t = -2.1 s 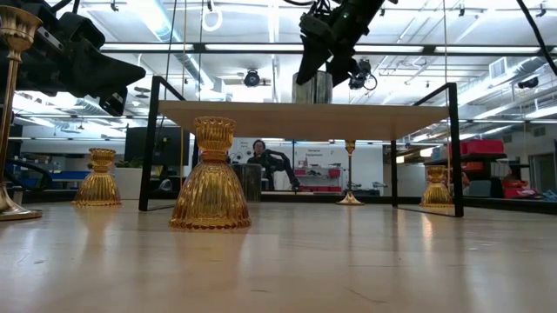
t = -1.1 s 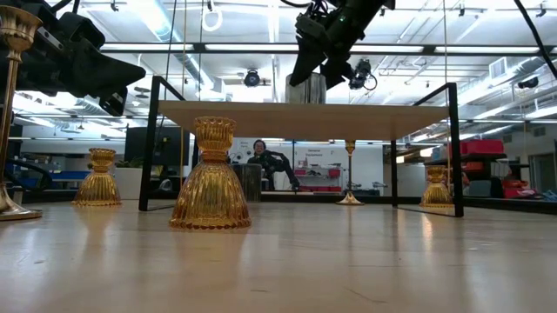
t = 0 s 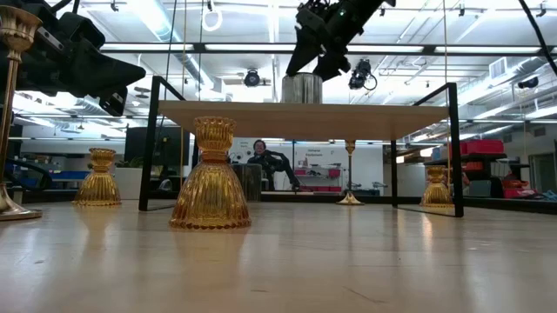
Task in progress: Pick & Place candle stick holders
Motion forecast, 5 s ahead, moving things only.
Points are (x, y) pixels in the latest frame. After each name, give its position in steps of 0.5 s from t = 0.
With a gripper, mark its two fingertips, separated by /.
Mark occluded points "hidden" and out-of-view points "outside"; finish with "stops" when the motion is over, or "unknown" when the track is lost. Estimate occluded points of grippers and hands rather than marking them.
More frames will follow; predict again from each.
robot's right gripper: (289, 72)/(306, 86) (306, 39)/(317, 57) (316, 17)/(324, 40) outside/(337, 8) outside/(341, 9) (338, 18)/(349, 36) (343, 60)/(359, 67) (338, 97)/(355, 99) (331, 121)/(351, 123) (333, 124)/(354, 127) (330, 139)/(351, 142)

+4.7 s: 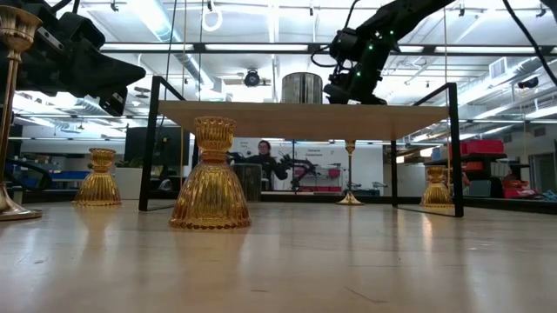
slender gold candlestick holder: (350, 172) (350, 172) (350, 172) (350, 172) (350, 172) (350, 172) (350, 172) (350, 172) (350, 172) (351, 159) (353, 145)
robot's right gripper: (332, 128)/(353, 131) (331, 141)/(352, 144) (339, 144)/(360, 145) (341, 144)/(357, 145) (343, 145)/(355, 145) (344, 144)/(354, 145) (345, 144)/(353, 145) (345, 144)/(353, 145) (345, 144)/(353, 145) (346, 139)/(354, 139) (349, 119)/(357, 120)

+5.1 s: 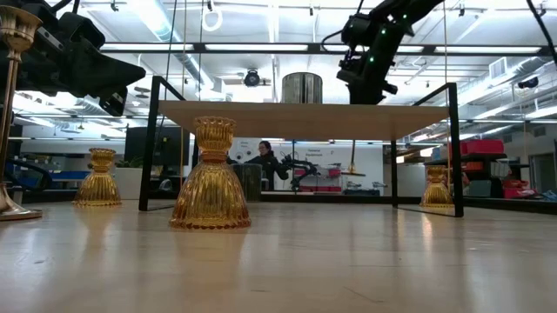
slender gold candlestick holder: (353, 143) (355, 118) (356, 99) (358, 87) (364, 83) (375, 74) (379, 85) (374, 84) (369, 83) (375, 86) (375, 86)
robot's right gripper: (350, 115)/(358, 116) (353, 91)/(359, 92) (352, 63)/(358, 65) (356, 56)/(360, 59) (360, 48)/(362, 53) (371, 40)/(372, 46) (373, 52)/(374, 57) (370, 52)/(371, 57) (366, 50)/(367, 56) (371, 55)/(372, 60) (372, 56)/(372, 61)

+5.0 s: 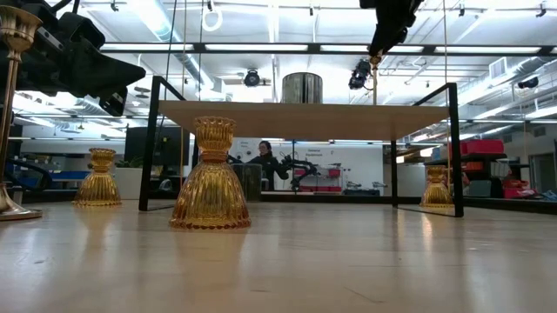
slender gold candlestick holder: (375, 86) (377, 85) (378, 84) (379, 84) (384, 84) (387, 84) (386, 84) (380, 83) stops
robot's right gripper: (372, 56)/(372, 61) (373, 56)/(374, 61) (377, 55)/(377, 60) (378, 54)/(378, 59) (380, 52)/(380, 58) (383, 53)/(383, 58) (383, 53)/(383, 59) (376, 53)/(377, 58) (374, 60)/(376, 64) stops

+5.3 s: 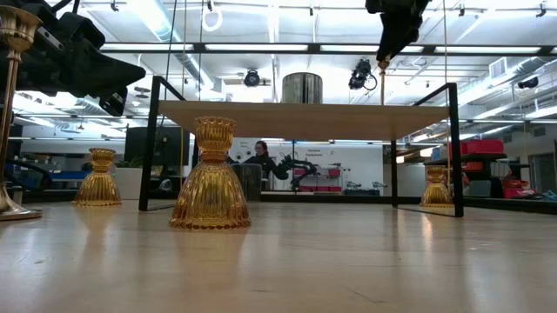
robot's right gripper: (379, 60)/(382, 64) (384, 56)/(386, 61) (381, 56)/(384, 60) (380, 60)/(382, 64) (379, 59)/(382, 63) (380, 61)/(383, 65) (380, 61)/(383, 65) (379, 60)/(383, 65) (380, 54)/(386, 62) (393, 41)/(399, 52) (410, 49)/(419, 58)

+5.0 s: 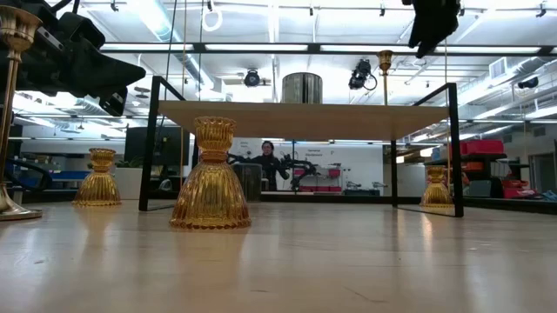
robot's right gripper: (410, 49)/(419, 58) (424, 85)/(436, 89) (430, 108)/(446, 109) (430, 124)/(448, 123) (426, 134)/(447, 134) (428, 140)/(445, 139) (434, 138)/(450, 138) (449, 125)/(462, 125) (460, 108)/(469, 110) (477, 89)/(475, 97) (530, 46)/(493, 76)

